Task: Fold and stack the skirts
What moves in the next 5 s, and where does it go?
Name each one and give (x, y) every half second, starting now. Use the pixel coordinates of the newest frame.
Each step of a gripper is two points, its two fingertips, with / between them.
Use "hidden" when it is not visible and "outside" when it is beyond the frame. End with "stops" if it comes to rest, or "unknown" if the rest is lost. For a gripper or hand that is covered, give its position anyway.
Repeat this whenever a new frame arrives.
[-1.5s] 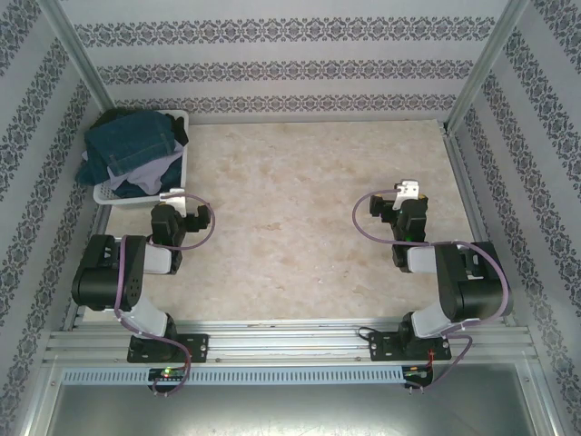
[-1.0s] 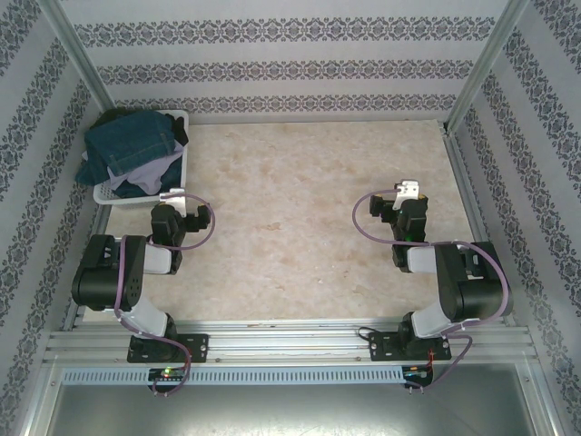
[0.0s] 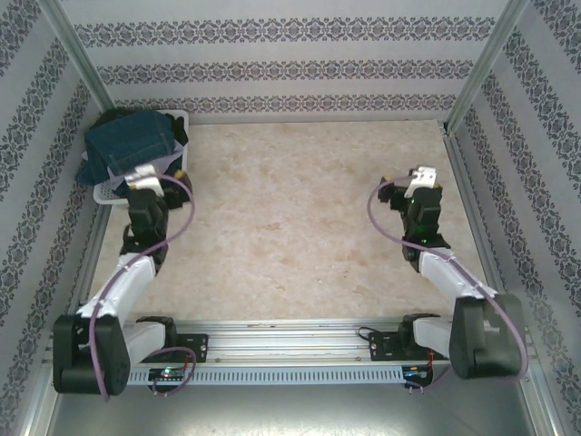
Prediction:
blue denim skirt: (127, 145) (126, 145) (125, 144) (142, 149) (240, 177) (305, 195) (305, 197) (305, 197) (307, 197) (306, 187) (291, 183)
robot's left gripper: (146, 182)/(179, 175) (130, 154)/(157, 133) (150, 140)/(158, 135) (160, 104)/(161, 104) (286, 170)/(288, 170) (325, 175)/(356, 182) (218, 208)/(242, 199) (239, 229)/(255, 221) (245, 225)/(245, 225) (227, 159)/(227, 159) (184, 105)/(185, 104)
robot's right gripper: (390, 178)/(423, 183) (383, 153)/(408, 168) (379, 165)/(404, 179) (378, 170)/(403, 185) (376, 169)/(400, 184) (383, 182)/(406, 200) (372, 199)/(394, 218) (366, 215)/(387, 233) (365, 229)/(372, 235) (388, 182)/(389, 182) (399, 139)/(400, 139)

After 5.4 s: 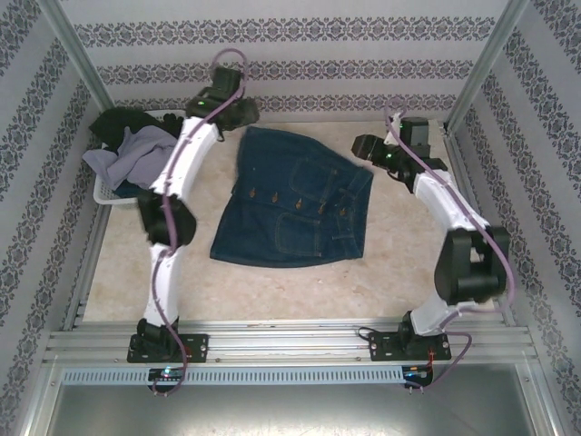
robot's left gripper: (234, 117)/(250, 112) (213, 162)/(245, 154) (199, 258)/(223, 242) (217, 247)/(227, 238) (221, 245)/(222, 244) (222, 246)/(222, 245) (222, 246)/(223, 245) (220, 244)/(221, 244) (225, 245)/(226, 244) stops
robot's right gripper: (357, 144)/(373, 151) (365, 182)/(390, 195) (358, 227)/(380, 246) (351, 235)/(368, 253) (355, 191)/(364, 198) (347, 206)/(354, 210) (346, 212)/(347, 213) (365, 203)/(365, 203) (368, 212)/(378, 216) (369, 237)/(384, 244) (360, 250)/(372, 257)

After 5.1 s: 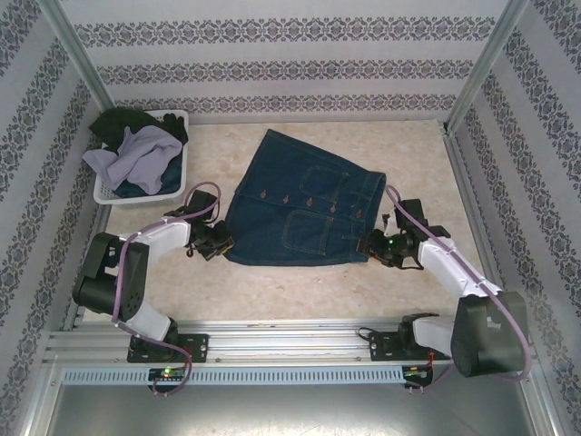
blue denim skirt: (300, 204) (300, 204) (303, 204) (310, 211) (313, 215) (312, 215) (310, 210) (315, 196) (324, 184) (305, 189) (280, 197)
robot's left gripper: (229, 247)/(229, 246) (231, 246)/(232, 245) (232, 246)/(232, 245) (231, 246)/(232, 245) (232, 246)/(233, 245) (232, 246)/(233, 245) (221, 240)/(222, 239) (250, 165)/(251, 164) (279, 149)/(280, 149) (246, 196)/(246, 195) (209, 169)/(210, 168)
robot's right gripper: (360, 250)/(370, 256) (357, 252)/(366, 256) (360, 248)/(360, 248) (371, 272)/(373, 273) (361, 268)/(376, 285) (357, 271)/(369, 287) (363, 268)/(364, 269) (384, 230)/(384, 231) (390, 193)/(390, 193) (371, 215)/(371, 215) (370, 197)/(370, 197)

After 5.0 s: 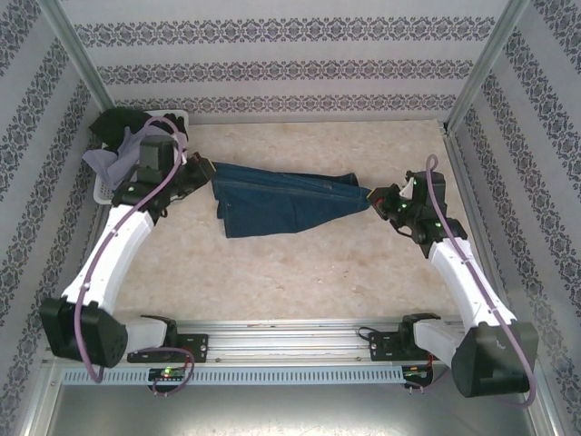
blue denim skirt: (280, 197) (280, 151) (280, 104) (281, 152) (276, 201) (271, 197) (273, 188) (273, 188) (270, 190) stops
robot's left gripper: (209, 169)/(210, 168) (194, 111)/(194, 110) (196, 54)/(197, 54) (184, 112)/(185, 112) (195, 252)/(195, 251) (198, 172)/(199, 171) (202, 152)/(218, 143) (222, 155)/(248, 141) (232, 204)/(256, 189) (228, 179)/(254, 169) (228, 183)/(255, 173)
robot's right gripper: (370, 196)/(370, 197) (386, 136)/(386, 136) (367, 77)/(367, 78) (361, 135)/(362, 135) (355, 250)/(355, 251) (348, 189)/(349, 190) (346, 165)/(355, 177) (327, 153)/(346, 169) (318, 183)/(336, 200) (334, 206)/(355, 225) (334, 218)/(346, 230)

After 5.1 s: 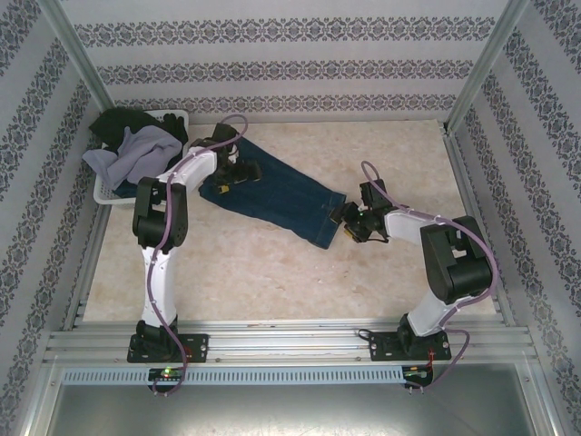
blue denim skirt: (270, 193) (269, 193) (276, 193) (306, 191) (300, 187) (295, 188) (295, 197) (286, 208) (276, 215) (274, 211) (271, 208)
robot's left gripper: (228, 188)/(254, 179) (226, 192)/(252, 183) (225, 200)/(251, 190) (228, 211)/(255, 200) (242, 205)/(269, 198) (246, 178)/(263, 179) (246, 205)/(254, 204) (249, 224)/(258, 221) (250, 221)/(260, 218) (236, 215)/(245, 212) (222, 221)/(233, 217)
robot's right gripper: (332, 219)/(344, 231) (323, 218)/(331, 227) (328, 223)/(328, 223) (365, 183)/(366, 184) (338, 180)/(339, 180) (343, 188)/(344, 189) (347, 188)/(348, 188) (309, 188)/(310, 188) (275, 208)/(276, 208) (277, 209)/(278, 210) (249, 187)/(268, 198)

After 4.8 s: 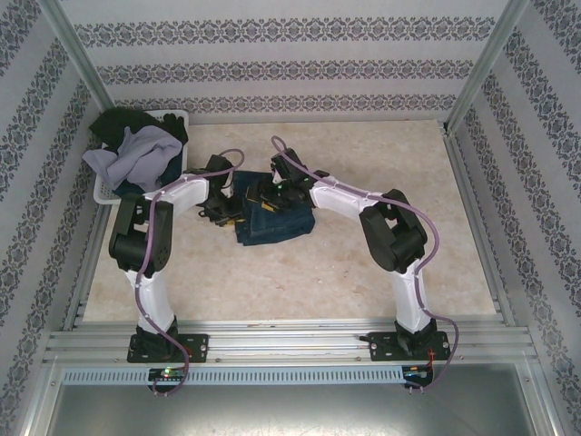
blue denim skirt: (271, 208) (271, 207) (271, 208) (279, 215) (282, 216) stops
robot's left gripper: (233, 222)/(241, 220) (219, 211)/(236, 204) (250, 217)/(258, 214) (253, 193)/(266, 192) (246, 187)/(271, 187) (242, 239)/(261, 237) (245, 237)/(264, 238) (244, 245)/(258, 247) (248, 242)/(257, 244) (253, 238)/(253, 238) (253, 235)/(254, 236)
robot's right gripper: (251, 197)/(264, 204) (273, 150)/(294, 159) (260, 166)/(279, 173) (287, 206)/(308, 223) (303, 188)/(321, 194) (288, 199)/(303, 201) (287, 200)/(300, 201) (287, 200)/(300, 202) (288, 200)/(298, 202) (303, 194)/(303, 194) (309, 200)/(312, 200)

